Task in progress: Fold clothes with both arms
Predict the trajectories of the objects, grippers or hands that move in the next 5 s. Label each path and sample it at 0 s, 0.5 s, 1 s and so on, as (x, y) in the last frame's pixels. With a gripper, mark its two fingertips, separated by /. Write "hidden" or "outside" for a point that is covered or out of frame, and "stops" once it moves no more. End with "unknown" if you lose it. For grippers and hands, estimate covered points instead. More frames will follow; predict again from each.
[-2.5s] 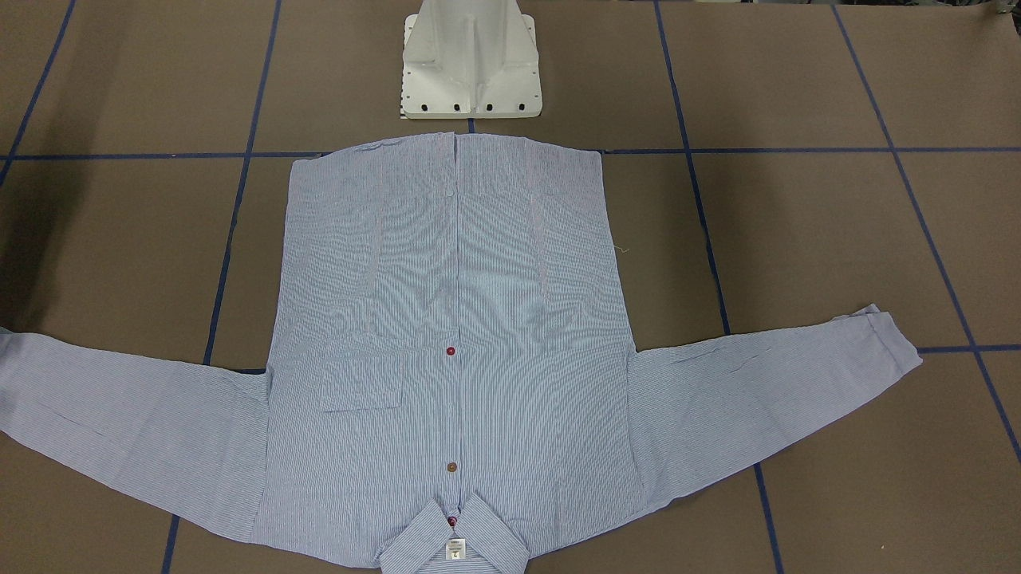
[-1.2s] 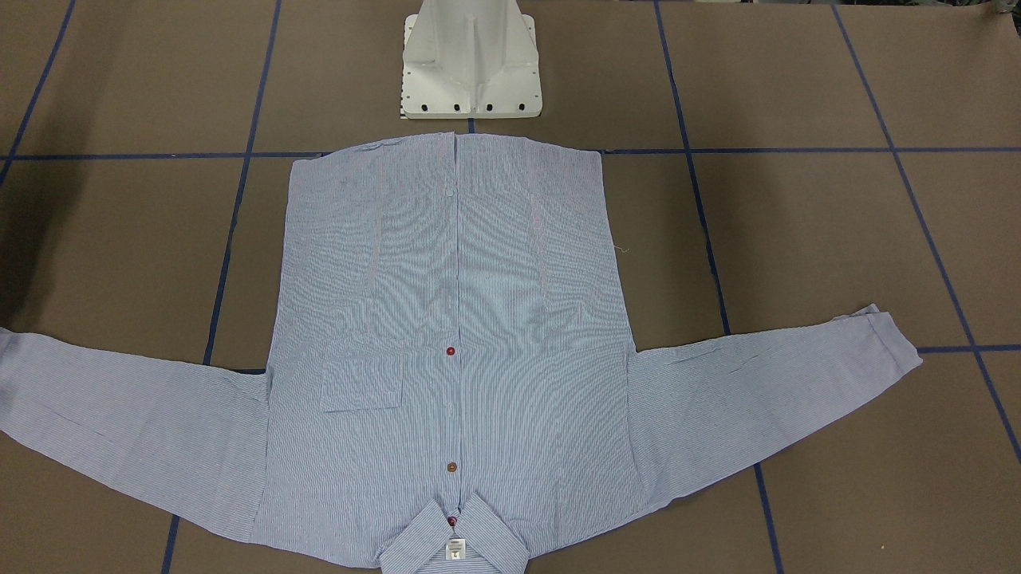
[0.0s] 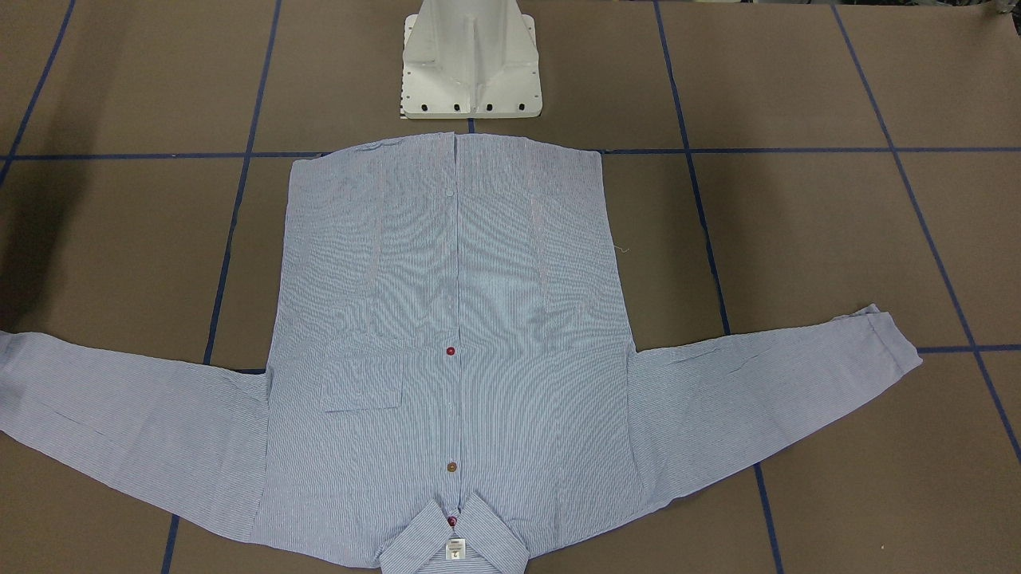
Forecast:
light blue striped shirt: (451, 370) (459, 370) (478, 369) (491, 366) (503, 362) stops
robot's left gripper: outside outside outside outside outside outside outside outside (1019, 299)/(949, 275) (951, 316)/(895, 303) (910, 316)/(866, 310)
robot's right gripper: outside (23, 395)/(22, 395) (228, 407)/(227, 406) (419, 414)/(417, 414) (493, 411)/(492, 410) (539, 400)/(538, 400) (608, 383)/(570, 371) (616, 367)/(537, 344) (438, 345)/(354, 337) (205, 294)/(116, 299) (62, 261)/outside

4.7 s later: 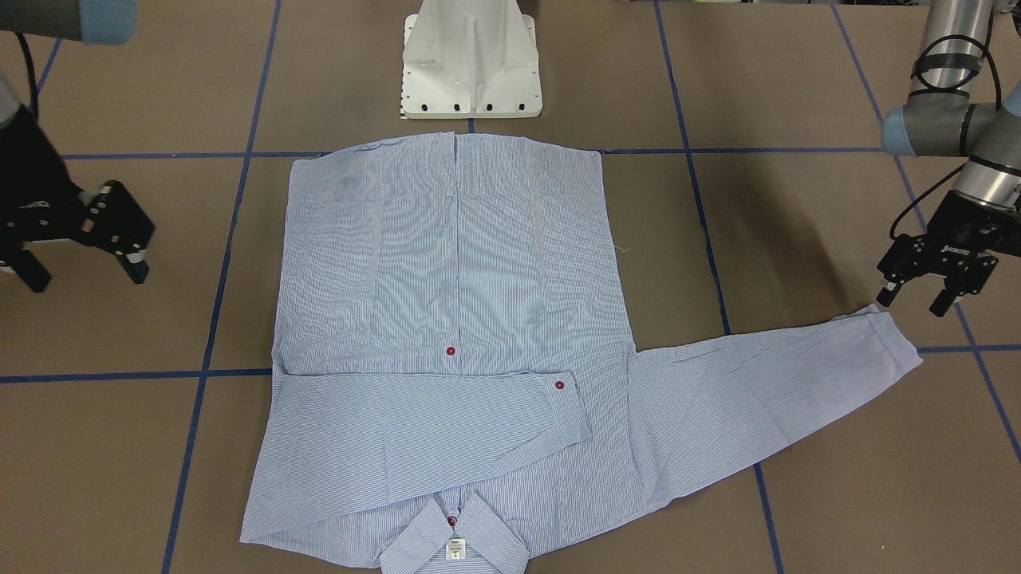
light blue striped shirt: (509, 360) (509, 360) (509, 360) (509, 360) (509, 360) (509, 360) (511, 360) (504, 360) (483, 359) (472, 356) (460, 354)
robot's left gripper: (933, 316)/(883, 306) (903, 319)/(862, 313) (890, 336)/(856, 331) (886, 324)/(851, 317) (885, 319)/(850, 312) (867, 321)/(861, 319) (872, 317)/(872, 316) (878, 327)/(877, 327) (701, 358)/(699, 358) (493, 356)/(492, 356) (424, 352)/(422, 352)
robot's right gripper: (140, 279)/(47, 287) (50, 258)/outside stops

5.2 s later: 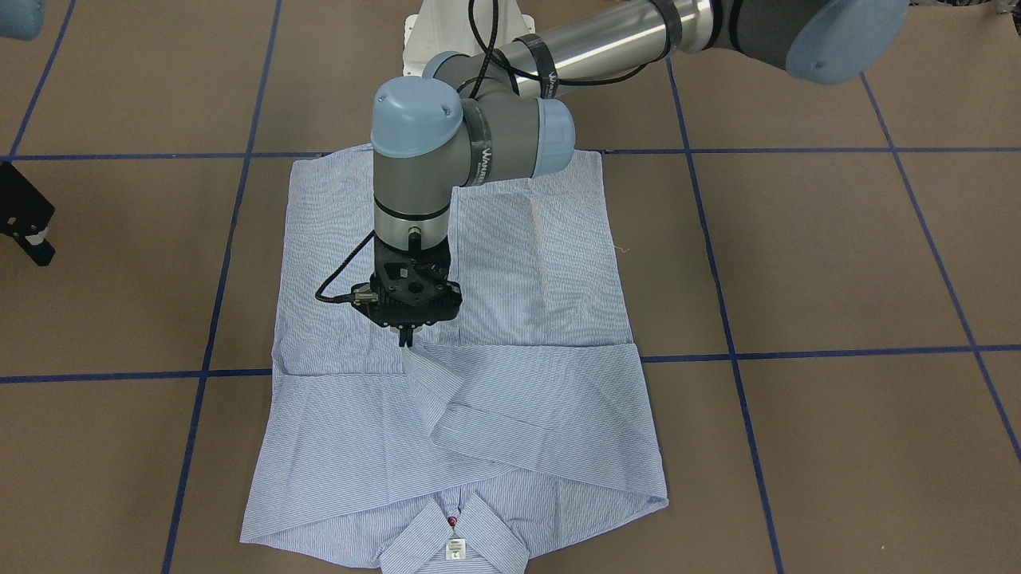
robot's left gripper: (407, 343)/(405, 343) (381, 339)/(380, 339) (348, 307)/(319, 305) (353, 282)/(286, 272) (467, 237)/(406, 220) (613, 183)/(555, 165) (657, 166)/(606, 154) (639, 169)/(594, 163) (617, 164)/(582, 158) (611, 158)/(578, 153) (606, 155)/(575, 151)
robot's right gripper: (45, 261)/outside (44, 262)/outside (45, 262)/outside (101, 257)/(14, 264) (238, 206)/(169, 210) (302, 143)/(243, 142) (314, 123)/(259, 122) (304, 119)/(251, 120) stops

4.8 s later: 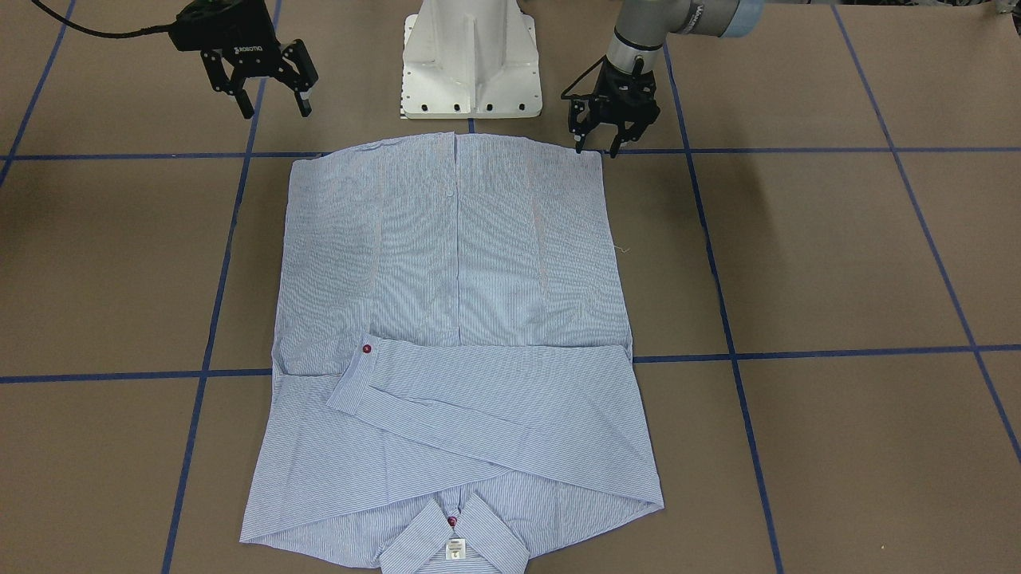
robot's left gripper: (608, 156)/(577, 152) (601, 157)/(571, 153) (592, 159)/(574, 156) (582, 156)/(581, 156) stops
robot's right gripper: (305, 117)/(252, 119) (305, 117)/(252, 119) (305, 117)/(252, 119) (306, 118)/(253, 120) (301, 129)/(252, 132) (297, 147)/(258, 149) (302, 159)/(283, 160) (309, 168)/(288, 169) (314, 175)/(294, 175) stops

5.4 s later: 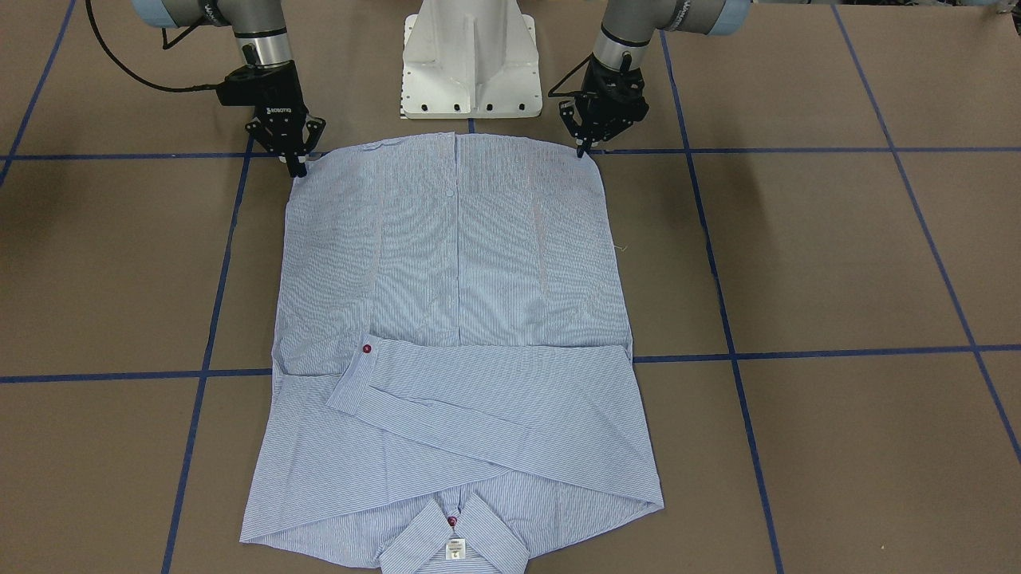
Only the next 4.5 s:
light blue striped shirt: (453, 352) (452, 343) (450, 334) (456, 255) (460, 253) (463, 292) (466, 331) (467, 348) (467, 352) (464, 359)
robot's left gripper: (581, 157)/(580, 157) (579, 154)/(578, 154) (571, 108)/(570, 107) (604, 10)/(602, 9) (595, 128)/(594, 128) (642, 245)/(641, 245) (626, 366)/(625, 366) (636, 410)/(635, 410) (649, 420)/(647, 420) (660, 416)/(640, 413)
robot's right gripper: (302, 178)/(294, 178) (299, 176)/(298, 176) (289, 131)/(289, 131) (264, 43)/(263, 43) (270, 115)/(269, 115) (246, 251)/(245, 251) (273, 349)/(272, 349) (267, 390)/(266, 390) (246, 405)/(244, 405) (263, 416)/(228, 412)

